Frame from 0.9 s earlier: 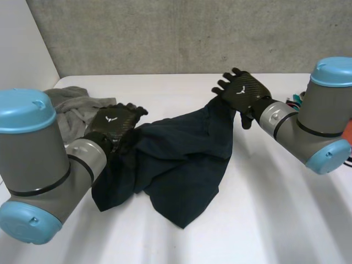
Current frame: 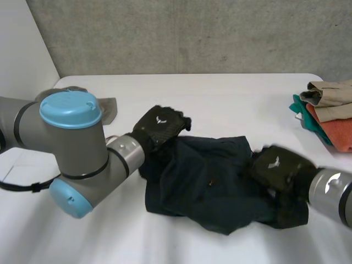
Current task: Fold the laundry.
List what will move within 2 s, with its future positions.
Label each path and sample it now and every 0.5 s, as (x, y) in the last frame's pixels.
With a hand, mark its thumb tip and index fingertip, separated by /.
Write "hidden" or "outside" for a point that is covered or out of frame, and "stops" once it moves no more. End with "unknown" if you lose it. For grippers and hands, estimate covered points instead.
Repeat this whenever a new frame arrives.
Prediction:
dark navy shorts: (220, 184) (220, 192) (206, 176) (183, 144) (164, 118)
left robot hand: (177, 139)/(189, 129) (142, 157)/(156, 125) (131, 157)/(143, 123) (135, 144)/(144, 122) (139, 134)/(144, 121)
right robot hand: (254, 182)/(245, 171) (254, 160)/(232, 127) (248, 142)/(226, 108) (238, 126)/(225, 104) (230, 113)/(223, 101)

